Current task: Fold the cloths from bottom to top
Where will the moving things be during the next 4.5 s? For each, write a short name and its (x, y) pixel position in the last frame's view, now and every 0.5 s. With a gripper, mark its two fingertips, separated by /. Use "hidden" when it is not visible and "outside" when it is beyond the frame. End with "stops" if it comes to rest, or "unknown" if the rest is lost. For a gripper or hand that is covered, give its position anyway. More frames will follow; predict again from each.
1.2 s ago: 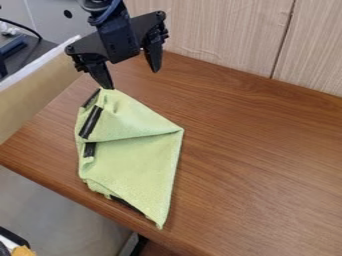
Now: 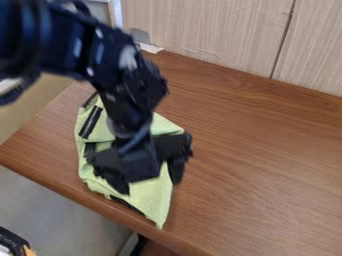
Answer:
light green cloth: (129, 155) (129, 155) (129, 155) (127, 143) (125, 131) (122, 125) (119, 123) (115, 119) (110, 121) (105, 122)
black robot gripper: (126, 195)/(176, 184) (126, 226)/(174, 219) (143, 230)/(162, 227) (143, 193)/(159, 190) (144, 156)/(156, 152) (139, 130)/(149, 126) (131, 112)/(139, 108) (126, 115)/(134, 111) (117, 119)/(139, 109) (107, 113)/(138, 100)

